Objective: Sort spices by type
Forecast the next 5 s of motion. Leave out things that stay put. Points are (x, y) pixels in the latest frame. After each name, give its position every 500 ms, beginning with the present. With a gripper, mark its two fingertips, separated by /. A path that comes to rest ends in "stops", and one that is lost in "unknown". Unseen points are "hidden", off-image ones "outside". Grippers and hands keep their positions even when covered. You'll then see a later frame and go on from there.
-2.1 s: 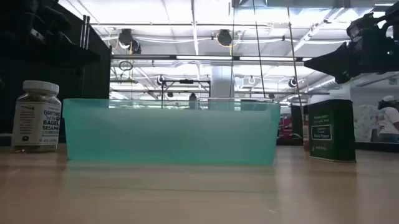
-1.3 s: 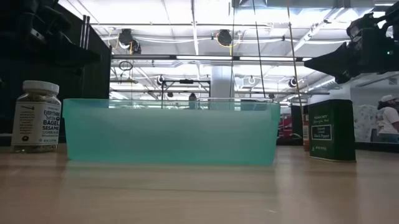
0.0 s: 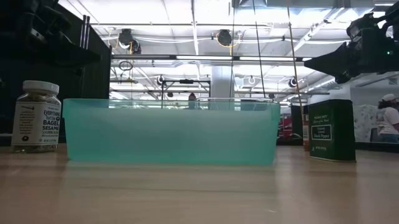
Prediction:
robot's left gripper: (101, 55)/(100, 54) (101, 55)/(100, 54) (101, 55)/(100, 54) outside outside (149, 38)/(150, 36) (149, 41)/(149, 40) (90, 82)/(92, 81) (100, 65)/(101, 65) (107, 91)/(111, 91) (107, 96)/(126, 97)
robot's right gripper: (305, 64)/(305, 64) (305, 64)/(305, 64) (306, 52)/(306, 52) (307, 14)/(307, 14) outside outside (260, 1)/(260, 1) (260, 0)/(260, 0) (260, 0)/(260, 0) (260, 2)/(260, 2) (261, 5)/(261, 5)

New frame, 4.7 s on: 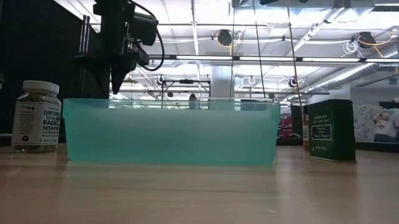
robot's left gripper: (104, 92)/(115, 92) (105, 101)/(125, 102) (102, 103)/(121, 106) (104, 106)/(124, 108) (103, 106)/(123, 108) (103, 106)/(123, 108) (104, 106)/(123, 108) (102, 105)/(122, 108) (101, 105)/(120, 108) (104, 106)/(123, 109) (100, 113)/(120, 115)

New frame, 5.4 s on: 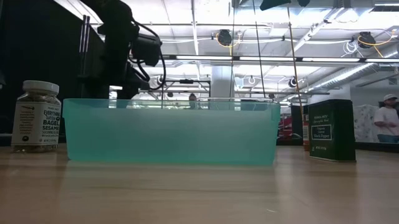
robot's left gripper: (100, 112)/(118, 115) (102, 105)/(105, 103) (103, 110)/(103, 110) (93, 125)/(93, 125) (98, 122)/(98, 122) (119, 98)/(119, 97) (120, 104)/(123, 103) (106, 114)/(106, 114) (87, 123)/(87, 123) (94, 121)/(94, 121) (97, 122)/(97, 122)

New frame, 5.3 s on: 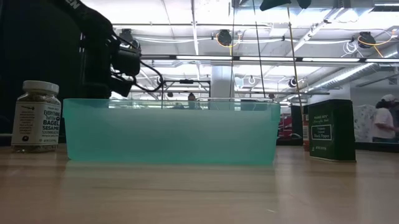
robot's left gripper: (95, 125)/(95, 125) (70, 122)/(70, 122) (78, 110)/(78, 110) (80, 106)/(73, 99) (92, 110)/(76, 103) (92, 110)/(77, 100) (94, 111)/(80, 102) (80, 118)/(55, 108) (85, 120)/(60, 115) (85, 121)/(58, 114) (90, 123)/(63, 119)

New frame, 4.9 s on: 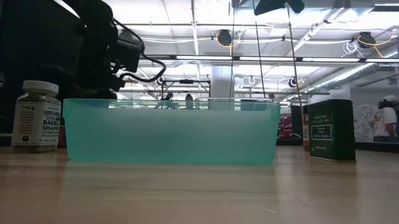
red spice tin: (72, 135) (72, 135) (72, 135) hidden (152, 22) hidden hidden (204, 0) hidden hidden hidden
robot's left gripper: (88, 123)/(61, 118) (78, 130)/(49, 126) (80, 136)/(55, 135) (91, 125)/(73, 125) (145, 49)/(147, 42) outside outside outside outside stops
robot's right gripper: (255, 14)/(255, 14) (255, 14)/(255, 14) (255, 14)/(255, 14) (255, 14)/(255, 14) (254, 12)/(254, 12) (247, 2)/(247, 2) outside outside outside outside outside

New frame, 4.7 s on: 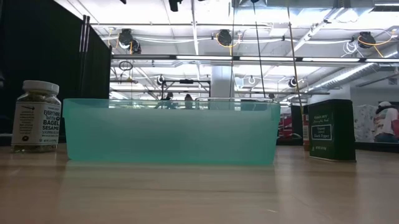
red spice tin: hidden hidden hidden (208, 0) (209, 0) (209, 0) (214, 1) (220, 7) (226, 15) (228, 19) (228, 21)
robot's left gripper: outside outside outside outside outside outside outside (204, 2)/outside (210, 17)/outside (215, 21)/outside (211, 22)/outside
robot's right gripper: outside outside outside outside outside outside outside (231, 28)/(236, 29) (234, 28)/(238, 24) (236, 31)/(239, 26) (236, 32)/(238, 27)

